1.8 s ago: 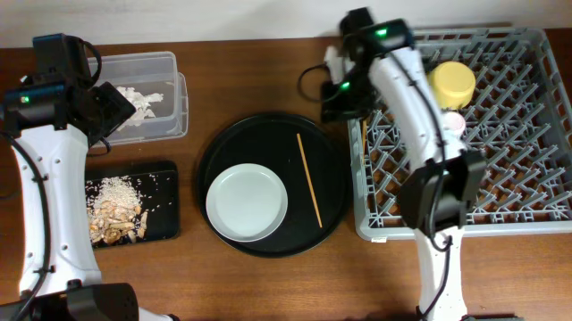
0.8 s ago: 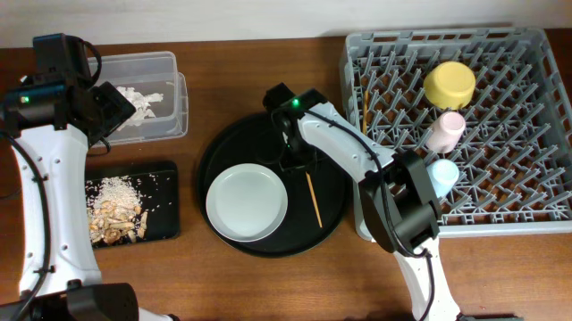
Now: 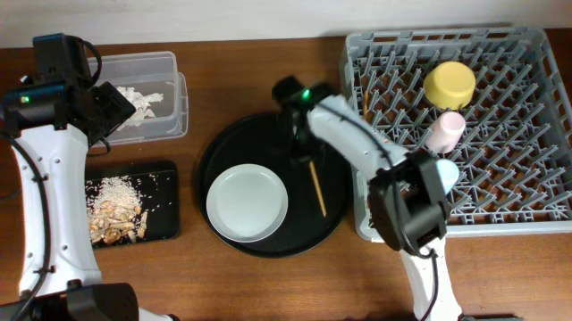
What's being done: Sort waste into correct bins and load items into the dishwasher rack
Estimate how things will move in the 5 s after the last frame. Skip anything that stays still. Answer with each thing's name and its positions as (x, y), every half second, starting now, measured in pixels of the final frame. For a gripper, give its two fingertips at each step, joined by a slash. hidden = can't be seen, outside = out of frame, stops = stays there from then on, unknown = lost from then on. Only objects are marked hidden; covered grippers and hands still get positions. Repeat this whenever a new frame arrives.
wooden chopstick: (314, 169) (382, 105) (365, 121) stops
light grey plate: (247, 202) (247, 202) (247, 202) (247, 202) (247, 202) (247, 202) (247, 202) (247, 202) (247, 202) (248, 202) (348, 86)
left gripper: (97, 132)/(127, 105) (97, 132)/(127, 105) (97, 132)/(127, 105) (97, 132)/(127, 105) (97, 132)/(127, 105) (97, 132)/(127, 105) (96, 133)/(126, 107) (93, 137)/(123, 111) (79, 150)/(109, 121) stops
right gripper: (307, 156)/(313, 154) (380, 92)/(385, 92) (368, 98)/(381, 100) (404, 80)/(427, 80) (497, 82)/(524, 95) (495, 73)/(527, 96) (432, 92)/(466, 111) (277, 153)/(308, 147) (268, 189)/(293, 181) (279, 189)/(290, 186) (371, 92)/(379, 93)

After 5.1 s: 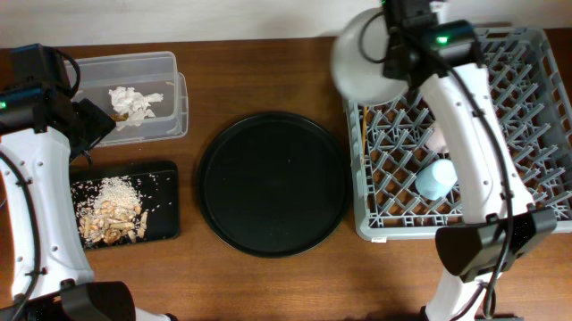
light grey plate: (373, 57) (382, 72) (375, 72) stops
right gripper: (394, 68)/(401, 70) (390, 78)/(397, 78) (382, 77)/(390, 77) (375, 78)/(413, 87) (405, 133)/(454, 138) (424, 224)/(478, 230) (426, 239)/(482, 245) (414, 211)/(469, 207) (404, 192)/(458, 185) (403, 192)/(454, 187) (408, 195)/(460, 193)

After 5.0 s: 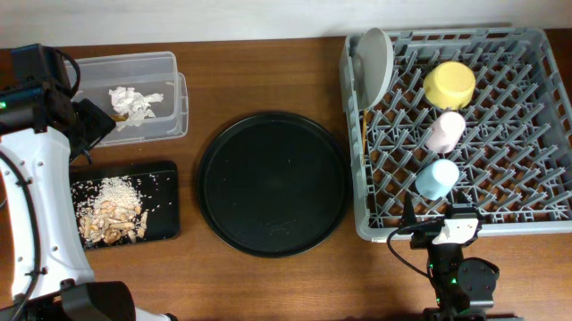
left gripper: (79, 150)/(109, 121) (79, 150)/(109, 121) (80, 168)/(114, 143) (116, 198)/(161, 181) (132, 210)/(187, 207) (146, 208)/(199, 210) (146, 211)/(199, 212) (145, 210)/(200, 212) (143, 207)/(197, 209) stops

